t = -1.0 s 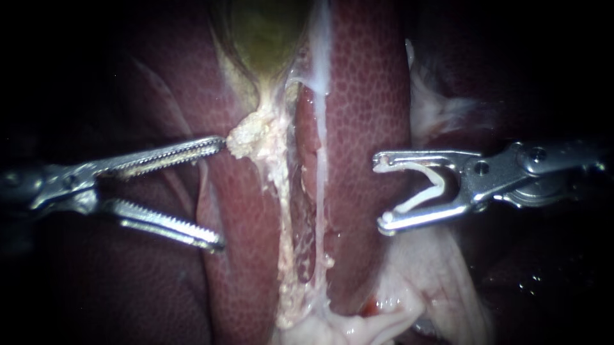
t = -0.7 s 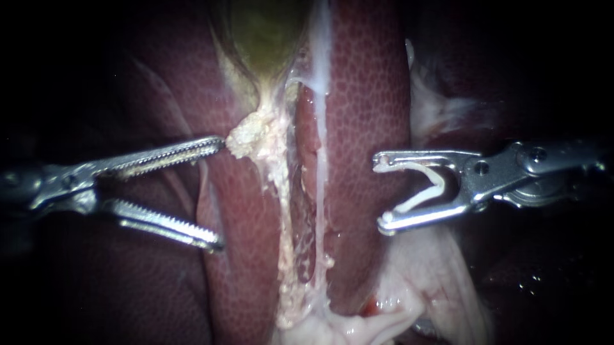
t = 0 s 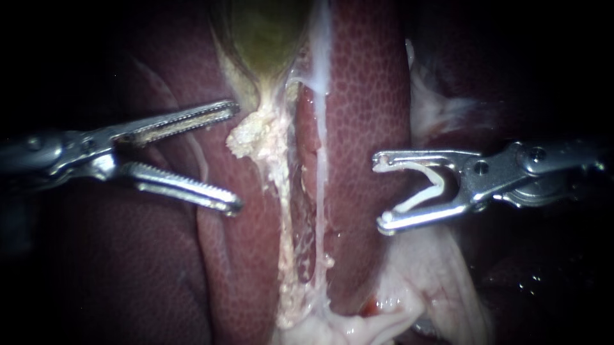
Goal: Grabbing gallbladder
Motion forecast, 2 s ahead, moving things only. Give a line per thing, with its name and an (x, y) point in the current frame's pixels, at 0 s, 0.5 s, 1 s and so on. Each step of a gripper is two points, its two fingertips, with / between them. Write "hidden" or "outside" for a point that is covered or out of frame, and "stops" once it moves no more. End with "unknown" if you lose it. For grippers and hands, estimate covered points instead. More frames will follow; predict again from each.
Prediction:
green gallbladder with pale neck: (266, 59) (269, 58) (271, 58) (262, 55) (253, 52)
left gripper: (236, 107)/(239, 207) (268, 111)/(277, 181) (276, 144)/(278, 150) (247, 121)/(248, 127) (217, 98)/(218, 103)

